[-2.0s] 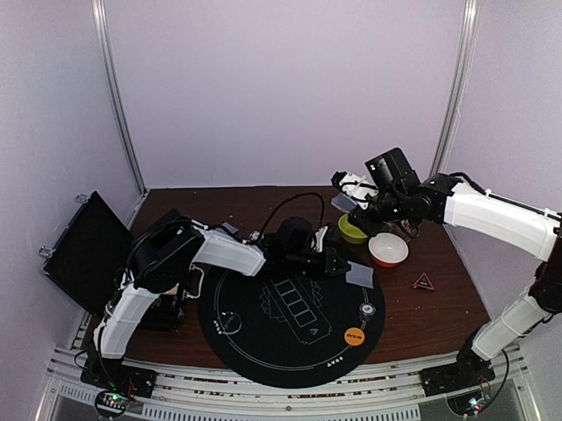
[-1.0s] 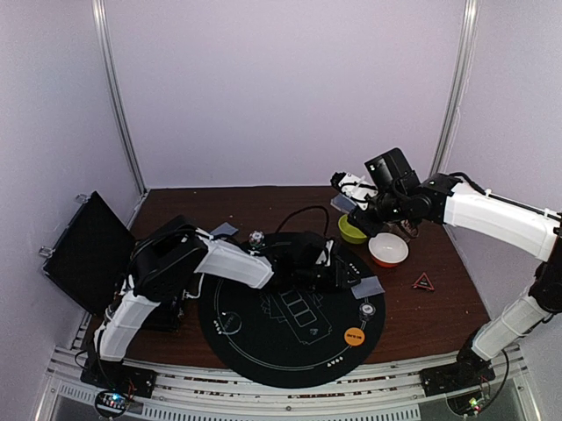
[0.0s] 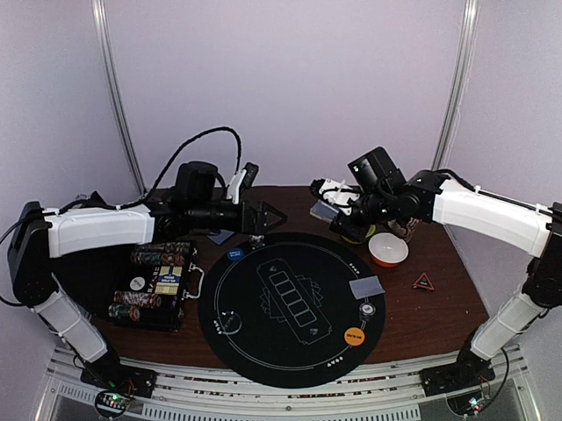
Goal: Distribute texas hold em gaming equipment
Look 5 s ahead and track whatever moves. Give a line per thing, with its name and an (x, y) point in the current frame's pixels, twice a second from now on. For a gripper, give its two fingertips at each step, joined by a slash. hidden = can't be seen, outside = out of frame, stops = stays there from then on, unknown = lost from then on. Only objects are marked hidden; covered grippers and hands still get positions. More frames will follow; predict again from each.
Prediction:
deck of blue-backed cards: (324, 211) (295, 227) (281, 233) (276, 235) (275, 236) (275, 236) (275, 236) (277, 237) (290, 230) (295, 229) (297, 225)
blue-backed playing card: (324, 210) (295, 226) (281, 233) (276, 234) (274, 235) (272, 235) (273, 234) (274, 234) (258, 213) (232, 195) (215, 198)
robot's left gripper: (266, 217)/(287, 220) (264, 217)/(276, 217) (265, 223)/(276, 224) (264, 224)/(273, 227) (261, 222)/(270, 225) (261, 220)/(267, 222) (265, 222)/(266, 223) (264, 221)/(264, 221) (251, 208)/(251, 208) (209, 186)/(209, 186) (199, 196)/(199, 196)
robot's right gripper: (331, 229)/(340, 213) (302, 245)/(309, 228) (289, 250)/(295, 232) (284, 251)/(289, 233) (285, 251)/(291, 233) (286, 251)/(291, 232) (286, 250)/(291, 232) (291, 251)/(297, 233) (300, 244)/(306, 226) (304, 244)/(311, 227) (307, 239)/(314, 222)

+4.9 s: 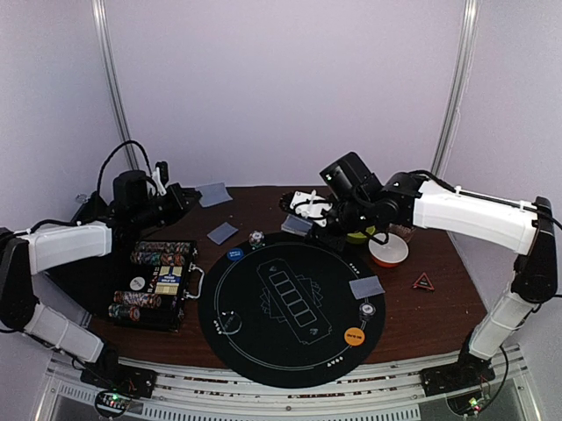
blue-backed playing card: (213, 195) (219, 209) (224, 222) (225, 227) (225, 230) stops
robot's left gripper: (199, 195)/(199, 195) (207, 212)/(207, 211) (216, 225)/(216, 225) (214, 227)/(214, 227) (214, 232)/(215, 230) (211, 231)/(218, 223) (207, 199)/(224, 186) (263, 208)/(276, 210) (284, 219)/(293, 222) (287, 217)/(295, 219) (282, 215)/(289, 219)

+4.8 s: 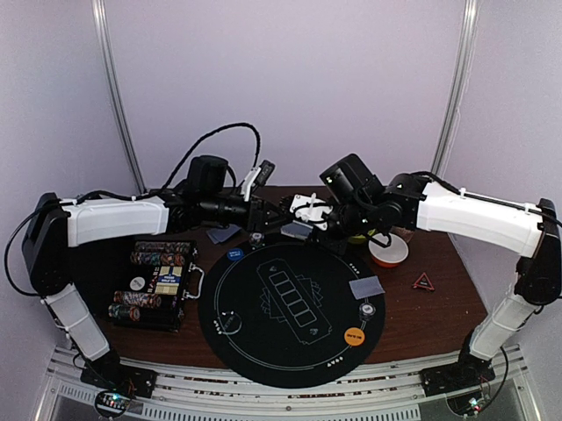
deck of blue-backed cards: (298, 232) (298, 232) (298, 232) (298, 231) (298, 230) (302, 228) (317, 218) (331, 203) (340, 196) (344, 198) (345, 200)
blue-backed playing card: (297, 230) (296, 230) (296, 230) (295, 229) (295, 228) (291, 220) (271, 202) (293, 223) (352, 261) (368, 274) (366, 283)
red ace playing card: hidden hidden hidden hidden hidden (306, 226) (317, 217) (331, 202) (340, 195) (344, 197) (345, 199)
robot's left gripper: (284, 216)/(290, 219) (279, 213)/(288, 219) (284, 215)/(291, 220) (283, 214)/(289, 218) (286, 216)/(287, 216) (282, 212)/(282, 212) (256, 188)/(256, 188) (272, 229)/(272, 229) (348, 260)/(348, 260) (355, 272)/(355, 272) (352, 285)/(353, 284)
robot's right gripper: (305, 246)/(311, 227) (306, 245)/(312, 226) (306, 245)/(312, 226) (306, 245)/(312, 226) (306, 245)/(312, 226) (309, 242)/(316, 224) (325, 234)/(333, 217) (339, 215)/(349, 199) (346, 211)/(357, 196) (349, 216)/(359, 201) (349, 217)/(360, 202)

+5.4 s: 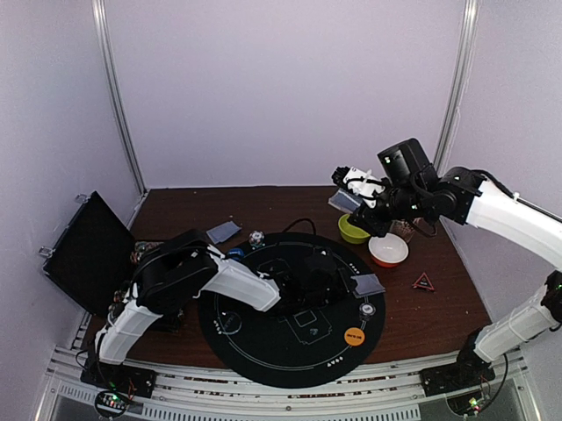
deck of blue-backed cards: (345, 202) (346, 202) (346, 202) (333, 208) (310, 218) (291, 228) (282, 232) (281, 232) (281, 232) (281, 232) (286, 231)
red ace playing card: (345, 201) (346, 201) (346, 201) (333, 207) (310, 217) (291, 227) (282, 232) (279, 231) (277, 230) (277, 230) (275, 224)
robot's left gripper: (355, 284)/(355, 284) (353, 287)/(358, 284) (342, 286)/(352, 279) (298, 246)/(316, 237) (266, 201)/(286, 203) (268, 216)/(283, 219) (271, 222)/(282, 226) (264, 216)/(274, 220) (262, 210)/(268, 213) (266, 213)/(267, 214) (263, 215)/(263, 215)
robot's right gripper: (350, 220)/(360, 204) (351, 220)/(361, 204) (351, 220)/(361, 204) (348, 222)/(357, 206) (318, 234)/(325, 216) (298, 243)/(303, 223) (289, 248)/(293, 228) (291, 246)/(295, 227) (290, 247)/(294, 227) (290, 246)/(294, 226) (296, 246)/(300, 227)

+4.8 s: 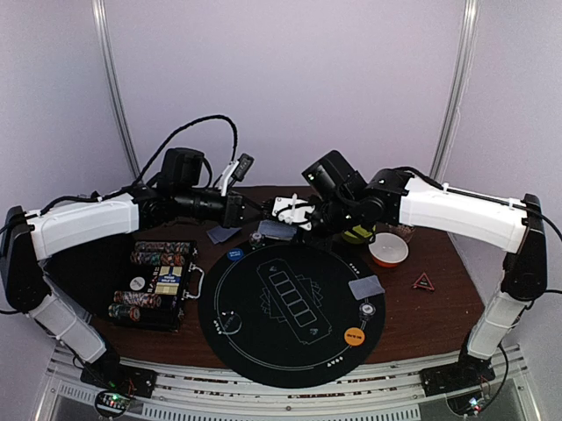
deck of blue-backed cards: (281, 232) (293, 230) (305, 222) (315, 212) (320, 208) stops
red ace playing card: (278, 230) (271, 217) (236, 199) (244, 242) (276, 261) (287, 251) (282, 271) stops
black-suit playing card: hidden (293, 229) (305, 221) (315, 211) (320, 207) stops
robot's left gripper: (267, 214)/(267, 214) (255, 205)/(255, 206) (223, 191)/(223, 191) (235, 236)/(235, 236) (270, 258)/(270, 258) (279, 251)/(279, 252) (276, 281)/(276, 281) (273, 283)/(272, 285) (272, 270)/(267, 280) (270, 271)/(263, 286) (270, 188)/(284, 217)
robot's right gripper: (291, 245)/(296, 226) (304, 244)/(309, 226) (314, 238)/(320, 220) (322, 229)/(329, 211) (327, 226)/(334, 207) stops

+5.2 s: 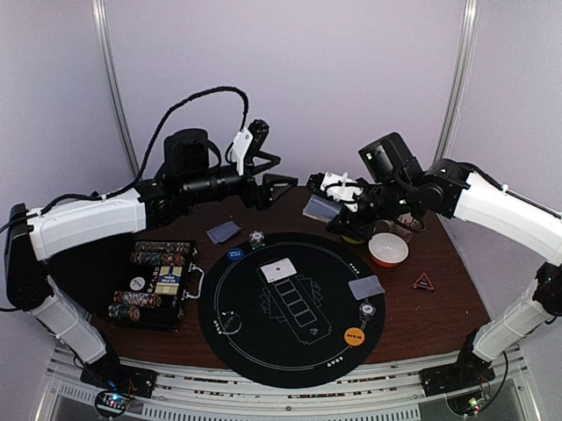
deck of blue-backed cards: (321, 209) (318, 212) (310, 223) (308, 222) (308, 222) (308, 222) (311, 220) (315, 216) (323, 208) stops
black-suit playing card: (321, 208) (318, 211) (310, 221) (308, 220) (305, 217) (304, 217) (294, 207) (277, 190) (257, 236) (288, 290) (293, 310)
robot's left gripper: (279, 162)/(296, 184) (298, 198)/(309, 204) (301, 200)/(311, 206) (299, 210)/(306, 215) (291, 202)/(299, 207) (293, 201)/(295, 203) (293, 201)/(293, 201) (266, 179)/(266, 179) (244, 240)/(244, 241) (281, 288)/(281, 288) (283, 321)/(283, 321)
robot's right gripper: (327, 229)/(334, 210) (324, 231)/(331, 211) (316, 240)/(322, 220) (314, 238)/(320, 218) (315, 237)/(321, 217) (315, 237)/(321, 217) (316, 237)/(322, 217) (322, 234)/(329, 215) (329, 225)/(336, 206) stops

